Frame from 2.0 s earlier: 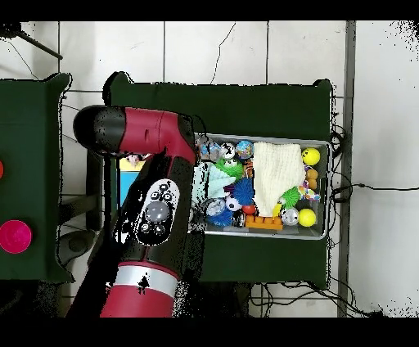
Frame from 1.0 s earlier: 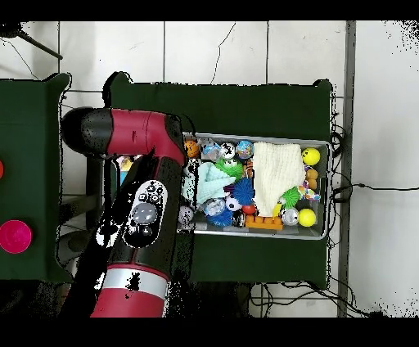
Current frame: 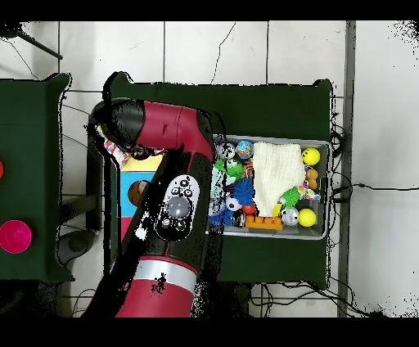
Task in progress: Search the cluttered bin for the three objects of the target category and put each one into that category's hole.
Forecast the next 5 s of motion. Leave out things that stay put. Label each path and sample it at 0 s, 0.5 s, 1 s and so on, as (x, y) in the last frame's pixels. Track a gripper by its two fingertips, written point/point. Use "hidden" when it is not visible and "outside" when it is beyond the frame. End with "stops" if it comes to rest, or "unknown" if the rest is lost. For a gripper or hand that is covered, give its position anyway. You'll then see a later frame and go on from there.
gripper: (163, 139)/(163, 139) (156, 138)/(156, 138) (150, 128)/(150, 128) (146, 116)/(146, 116) (136, 122)/(136, 122) (115, 130)/(115, 130) (110, 129)/(110, 129) (123, 122)/(123, 122) (131, 124)/(131, 124) (132, 137)/(132, 137) (128, 144)/(128, 144)

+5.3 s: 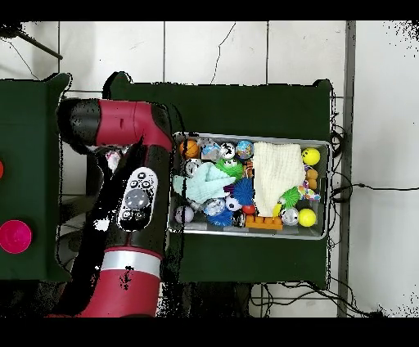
multicoloured polka-dot cloth: (122, 152) hidden (193, 107) (198, 106) (185, 118) (198, 112) (205, 109) (205, 110) (206, 111) stops
gripper: (131, 144)/(131, 144) (167, 129)/(167, 129) (198, 126)/(198, 126) (179, 127)/(179, 127) (169, 128)/(169, 128) (185, 109)/(185, 109) (191, 99)/(191, 99) (191, 103)/(191, 103) (185, 99)/(193, 110) (189, 98)/(198, 107) (196, 99)/(206, 106)

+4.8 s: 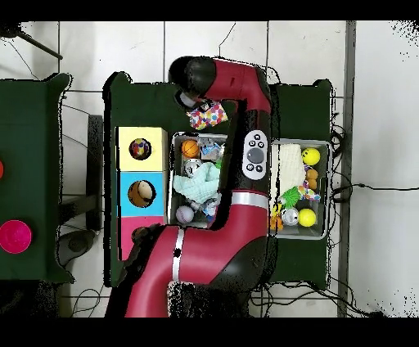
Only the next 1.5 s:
gripper: (194, 97)/(204, 105) (195, 101)/(205, 108) (190, 105)/(201, 111) (188, 108)/(198, 112)

